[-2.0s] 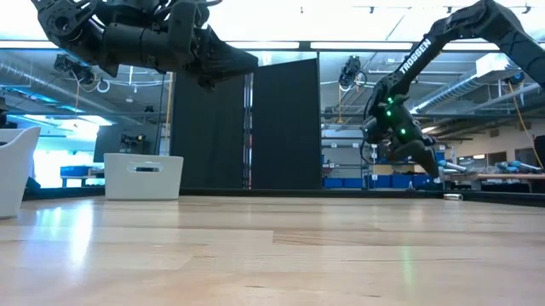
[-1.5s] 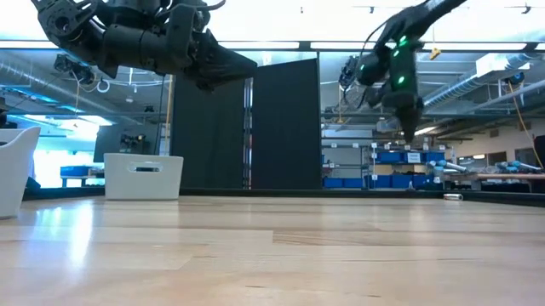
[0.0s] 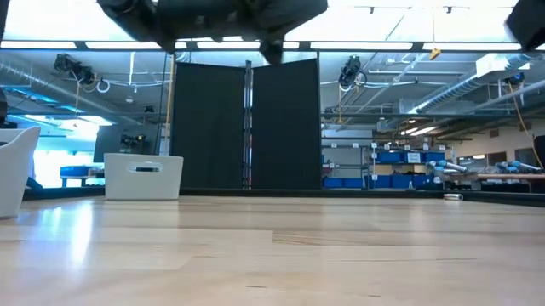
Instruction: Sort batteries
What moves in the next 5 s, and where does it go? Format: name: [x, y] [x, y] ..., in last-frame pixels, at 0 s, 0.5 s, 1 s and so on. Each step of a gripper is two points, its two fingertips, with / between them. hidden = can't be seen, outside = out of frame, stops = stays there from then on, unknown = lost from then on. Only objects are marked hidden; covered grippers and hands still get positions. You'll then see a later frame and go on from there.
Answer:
robot's left gripper: [325, 3]/[325, 3] [284, 20]/[284, 20] [282, 30]/[282, 30] [282, 28]/[282, 27] [282, 29]/[282, 29] [280, 40]/[280, 39] [280, 40]/[280, 40] [280, 40]/[280, 40] [280, 42]/[280, 42] [278, 53]/[278, 53] [277, 54]/[277, 54]
robot's right gripper: outside [532, 162]/[532, 162] [395, 141]/[395, 141] [397, 129]/[397, 129] [431, 172]/[432, 172] [438, 184]/[439, 184] [439, 185]/[440, 185] [445, 179]/[445, 179] [455, 191]/[455, 191] [457, 192]/[457, 192] [455, 197]/[455, 197]

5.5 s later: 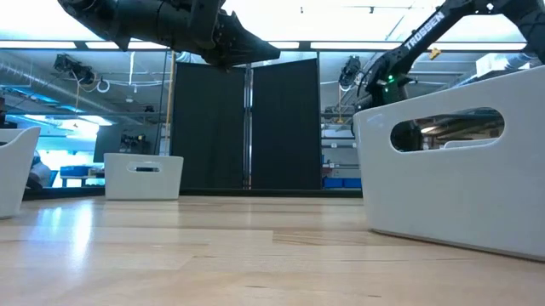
silver battery: hidden hidden hidden hidden [334, 93] [334, 46] [337, 35] [340, 28] [341, 25] [341, 24] hidden
robot's left gripper: [278, 53]/[278, 53] [278, 50]/[278, 50] [278, 49]/[278, 48] [283, 5]/[283, 5] [283, 9]/[283, 7] [303, 24]/[306, 8] [321, 23]/[326, 8] [343, 22]/[347, 5] [346, 16]/[349, 6] [345, 4]/outside outside
robot's right gripper: [414, 169]/[415, 169] [411, 188]/[416, 188] [414, 202]/[416, 201] [391, 172]/[391, 173] [334, 101]/[334, 103] [331, 50]/[330, 53] [335, 38]/[333, 43] [337, 34]/[335, 39] [338, 29]/[336, 34] [339, 23]/[335, 31] [338, 34]/[332, 52]

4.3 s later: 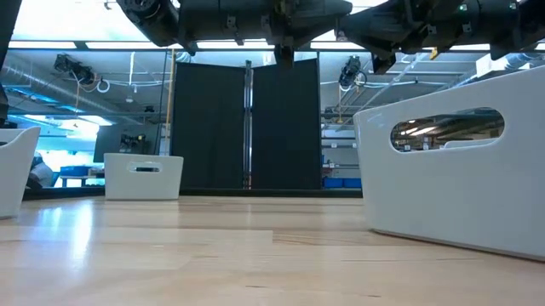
silver battery: [341, 24] hidden [193, 74] [159, 122] hidden hidden hidden hidden hidden hidden hidden
white plastic basket: [468, 163] [468, 163] [468, 163] [468, 163] [468, 163] [468, 163] [468, 163] [474, 151] [483, 130] [504, 147] [526, 173]
robot's left gripper: [347, 13]/[348, 7] outside [226, 43]/[226, 39] [157, 126]/[158, 126] [158, 166]/[159, 166] [150, 182]/[152, 183] [180, 145]/[183, 145] [200, 112]/[203, 110] [202, 108]/[205, 106] [204, 107]/[207, 105] [221, 99]/[224, 95]
robot's right gripper: [338, 28]/[336, 32] [340, 26]/[333, 44] [339, 67]/[337, 78] [338, 72]/[338, 73] [339, 73]/[338, 73] [341, 86]/[340, 86] [370, 82]/[370, 82] outside outside outside outside

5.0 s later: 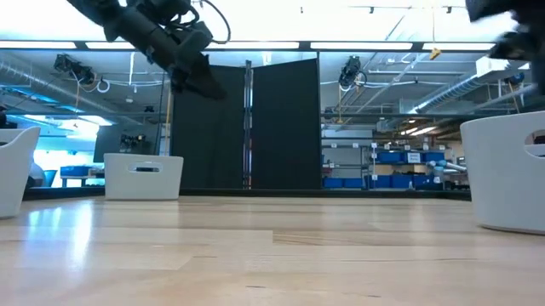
robot's left gripper: [221, 99]/[224, 95] [237, 82]/[238, 77] [227, 73]/[226, 68] [197, 69]/[194, 63] [174, 69]/[170, 63] [150, 67]/[148, 63] [153, 74]/[153, 74] [153, 82]/[153, 82] [153, 88]/[153, 88] stops
robot's right gripper: outside [372, 88]/[372, 88] [331, 76]/[331, 77] [361, 79]/[361, 79] [394, 88]/[394, 88] [414, 88]/[414, 88] [417, 96]/[417, 96] [418, 107]/[418, 107] stops

